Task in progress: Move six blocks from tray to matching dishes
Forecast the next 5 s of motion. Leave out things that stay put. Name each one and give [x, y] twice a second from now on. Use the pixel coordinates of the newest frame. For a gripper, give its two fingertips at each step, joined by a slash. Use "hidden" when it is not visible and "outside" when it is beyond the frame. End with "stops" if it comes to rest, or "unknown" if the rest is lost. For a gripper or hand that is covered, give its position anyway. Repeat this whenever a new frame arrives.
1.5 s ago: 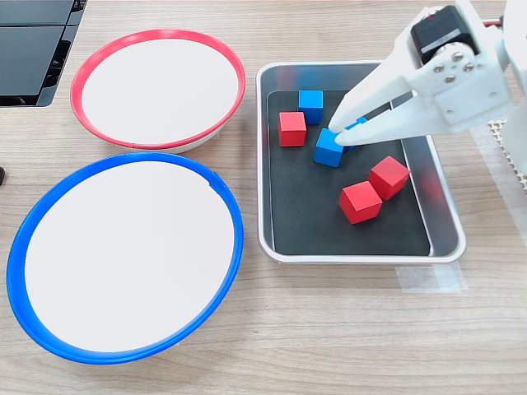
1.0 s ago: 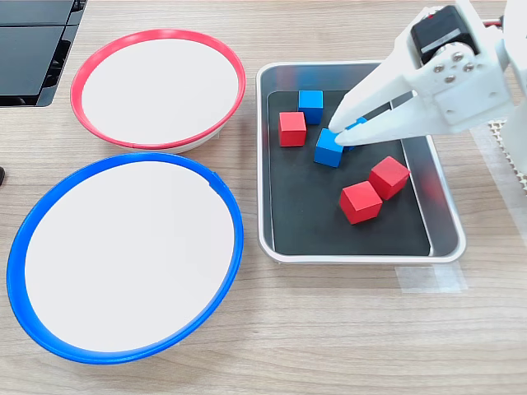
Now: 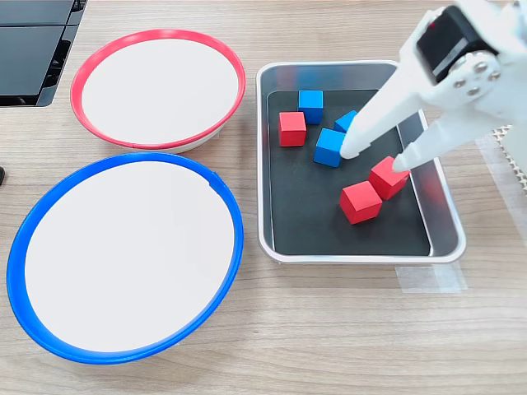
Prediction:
red cube: [361, 202] [336, 175] [312, 148] [251, 122] [135, 100] [170, 105] stops
red cube: [389, 178] [389, 174] [389, 171] [390, 169] [390, 169] [390, 169] [390, 169] [273, 113] [155, 94] [144, 104] [144, 104]
gripper: [381, 172]/[352, 165] [376, 197]/[342, 207] [370, 201]/[366, 203] [200, 80]/[199, 79] [194, 90]/[163, 82] [379, 132]/[368, 140] [395, 155]/[384, 173] [286, 116]/[284, 116] [164, 94]/[131, 86] [313, 116]/[310, 117] [331, 126]/[319, 142]

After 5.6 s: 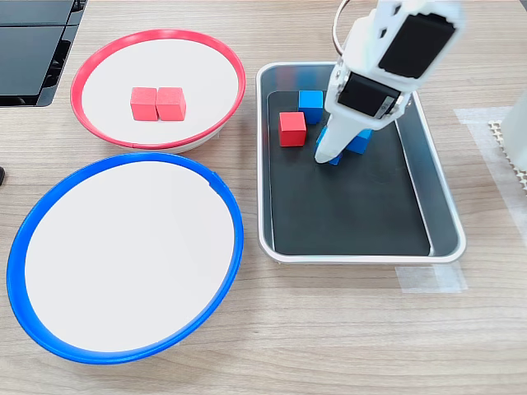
red cube: [291, 129] [291, 129] [291, 129] [291, 129] [291, 129] [291, 129] [291, 129] [291, 129] [291, 129] [293, 129] [282, 106]
blue cube: [330, 146] [236, 186] [141, 227] [113, 245] [113, 245] [113, 245] [112, 244] [109, 239] stops
blue cube: [357, 135] [360, 133] [364, 131] [366, 130] [366, 130] [300, 148] [159, 205] [132, 279] stops
gripper: [326, 143]/[321, 155] [240, 148]/[238, 148] [171, 248]/[125, 267] [360, 111]/[356, 112] [377, 114]/[364, 130] [361, 127]/[360, 129] [158, 209]/[146, 211] [234, 159]/[228, 160] [325, 120]/[306, 127] [318, 136]/[295, 143] [315, 124]/[312, 125]

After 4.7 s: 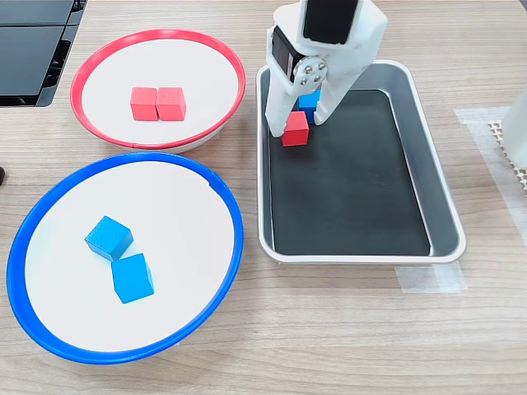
red cube: [295, 128] [274, 91] [215, 107] [167, 119] stops
blue cube: [133, 278] [133, 278] [133, 278] [133, 278] [133, 278] [133, 278] [133, 278] [129, 274] [124, 269] [121, 266] [121, 266]
blue cube: [310, 106] [309, 105] [309, 105] [308, 105] [307, 107] [305, 109] [213, 177] [181, 220] [169, 252] [161, 271] [161, 271]
gripper: [317, 132]/[295, 139] [289, 98]/[286, 99] [174, 73]/[143, 60] [294, 64]/[291, 64] [322, 91]/[298, 91] [313, 106]/[309, 107] [236, 171]/[234, 171] [165, 262]/[131, 240] [252, 126]/[252, 125] [300, 124]/[300, 124] [319, 126]/[318, 125]

